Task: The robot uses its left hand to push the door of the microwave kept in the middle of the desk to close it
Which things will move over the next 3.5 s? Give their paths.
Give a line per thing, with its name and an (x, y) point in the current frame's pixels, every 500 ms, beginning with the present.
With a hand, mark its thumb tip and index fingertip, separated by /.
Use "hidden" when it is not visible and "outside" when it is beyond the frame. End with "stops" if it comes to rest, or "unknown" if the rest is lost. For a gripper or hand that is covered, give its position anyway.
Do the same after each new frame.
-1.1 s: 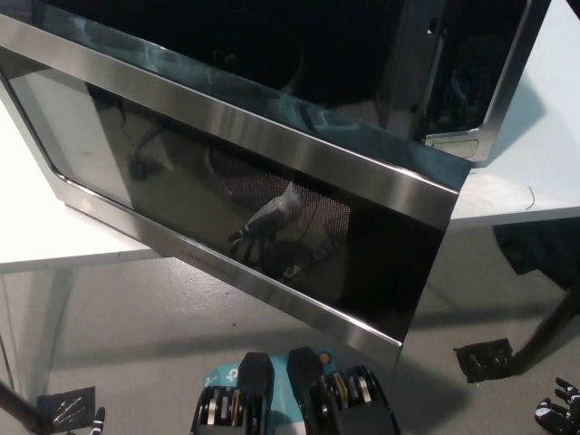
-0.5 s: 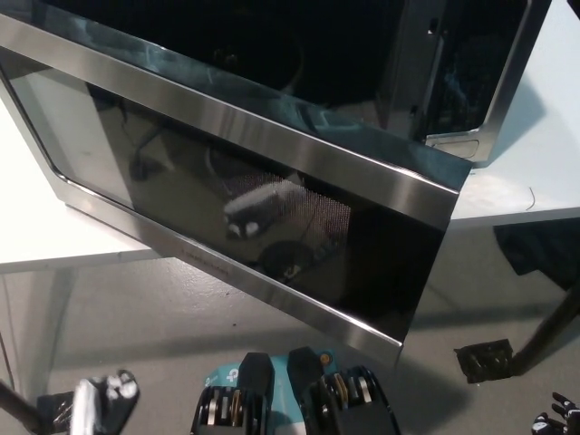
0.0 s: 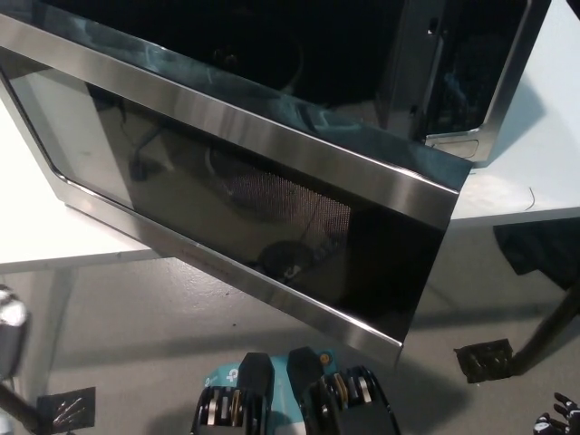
steel and black glass microwave door: (223, 179) (223, 179) (223, 179) (223, 179) (232, 147) (235, 103) (230, 85) (224, 83)
left hand: (5, 288)/(0, 306) outside (160, 170)/(134, 193) (292, 196)/(269, 216) (355, 207)/(318, 202) (375, 173)/(325, 139) (391, 139)/(344, 94) (405, 118)/(359, 72)
right hand: (545, 415)/(555, 395) (553, 409)/(562, 388) (555, 413)/(565, 391) (556, 410)/(566, 388) (558, 410)/(568, 388) (558, 420)/(568, 398) (557, 424)/(575, 407) (556, 426)/(578, 413)

